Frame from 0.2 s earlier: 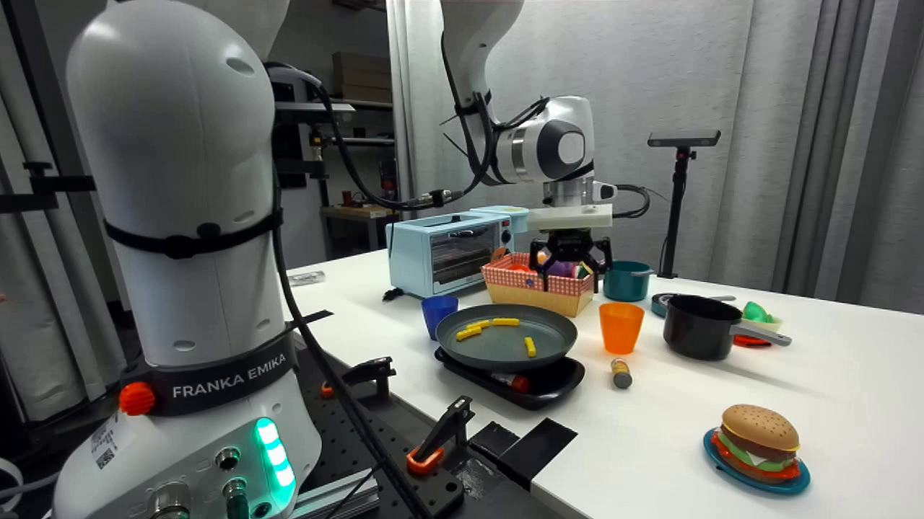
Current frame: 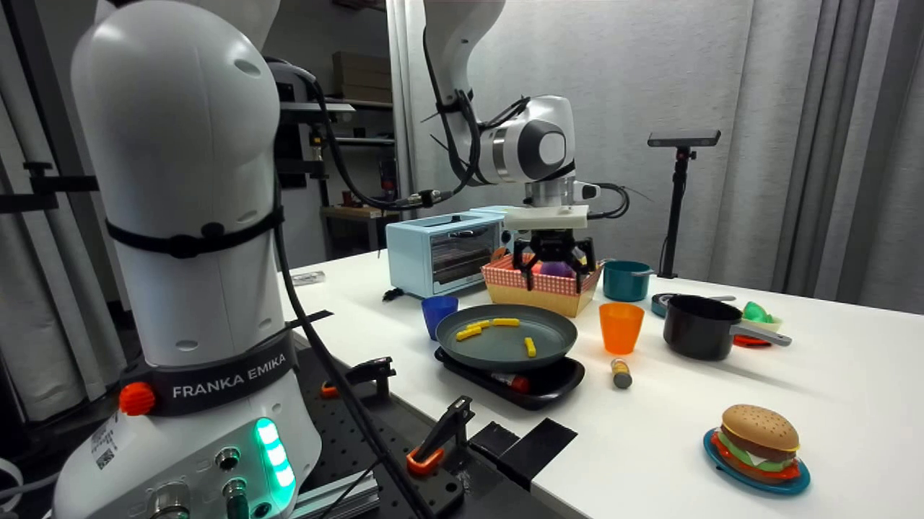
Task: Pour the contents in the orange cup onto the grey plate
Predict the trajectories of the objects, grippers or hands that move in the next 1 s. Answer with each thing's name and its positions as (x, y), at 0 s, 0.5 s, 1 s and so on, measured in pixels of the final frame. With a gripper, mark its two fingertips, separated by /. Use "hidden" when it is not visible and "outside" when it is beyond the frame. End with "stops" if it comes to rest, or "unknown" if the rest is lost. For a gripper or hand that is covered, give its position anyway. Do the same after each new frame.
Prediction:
gripper: (578, 291)/(534, 289) (534, 286)/(493, 283) (515, 268)/(477, 266)

